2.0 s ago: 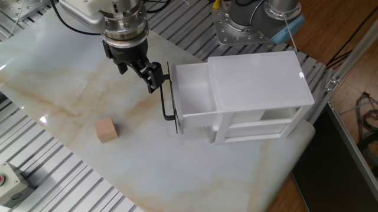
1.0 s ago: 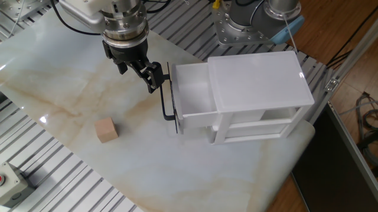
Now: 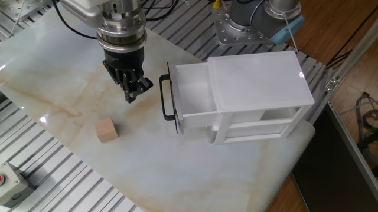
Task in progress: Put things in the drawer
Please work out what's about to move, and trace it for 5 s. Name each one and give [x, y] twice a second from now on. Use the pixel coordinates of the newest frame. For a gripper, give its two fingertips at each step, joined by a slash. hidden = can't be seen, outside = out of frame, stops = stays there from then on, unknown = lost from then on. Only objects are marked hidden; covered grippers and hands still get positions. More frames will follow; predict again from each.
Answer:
gripper: [131, 98]/[130, 98] [131, 95]/[131, 94] [131, 93]/[131, 93] [132, 94]/[131, 94] [134, 98]/[133, 98] [134, 98]/[134, 98] [134, 98]/[134, 97] [135, 97]/[134, 97] [131, 96]/[130, 95] [130, 93]/[128, 92] [131, 96]/[119, 92]

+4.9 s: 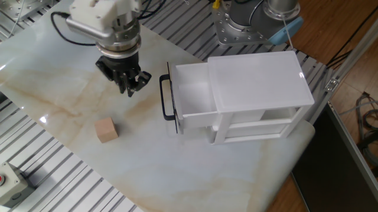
gripper: [133, 94]/[123, 89] [125, 99]/[111, 96] [118, 106]/[102, 104] [110, 111]/[98, 110] [101, 112]/[95, 111] [94, 116]/[91, 116] [104, 117]/[84, 116] [109, 120]/[84, 123] [109, 121]/[85, 124] [109, 123]/[85, 126] [110, 125]/[86, 128]

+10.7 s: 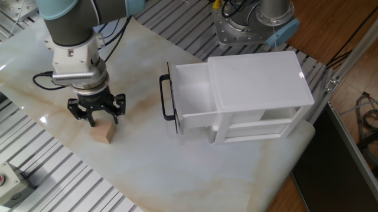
gripper: [116, 122]/[94, 124] [112, 121]/[90, 123] [115, 127]/[94, 128] [113, 126]/[92, 127] [115, 126]/[93, 126] [118, 128]/[95, 126] [116, 129]/[93, 126] [115, 133]/[93, 130] [112, 136]/[95, 133] [102, 137]/[102, 137] [97, 132]/[97, 132]

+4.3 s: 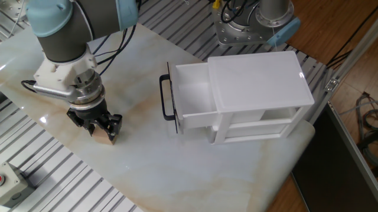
wooden cube: [105, 132] [99, 130] [97, 122] [103, 108] [118, 96] [124, 92] [131, 87] [141, 79] [157, 78] [173, 80] [189, 82]
gripper: [103, 137]/[103, 137] [99, 135]/[99, 135] [96, 125]/[96, 125] [102, 111]/[101, 111] [118, 95]/[118, 95] [126, 91]/[125, 91] [122, 97]/[122, 96] [139, 82]/[139, 82] [165, 74]/[164, 74] [182, 76]/[182, 76] [190, 82]/[190, 82]

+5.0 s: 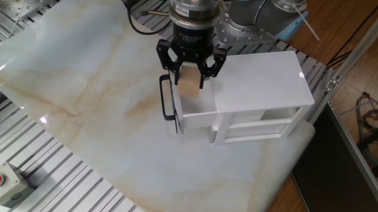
wooden cube: [189, 82] [190, 85] [191, 87] [192, 89] [193, 88] [195, 85] [198, 84] [203, 88] [209, 92] [213, 96] [213, 96]
gripper: [190, 83]/[190, 83] [191, 87]/[191, 87] [190, 89]/[190, 89] [193, 91]/[193, 91] [198, 90]/[190, 88] [204, 88]/[188, 86] [208, 87]/[189, 84] [209, 86]/[189, 83] [210, 86]/[188, 83] [211, 85]/[187, 82] [203, 83]/[186, 81]

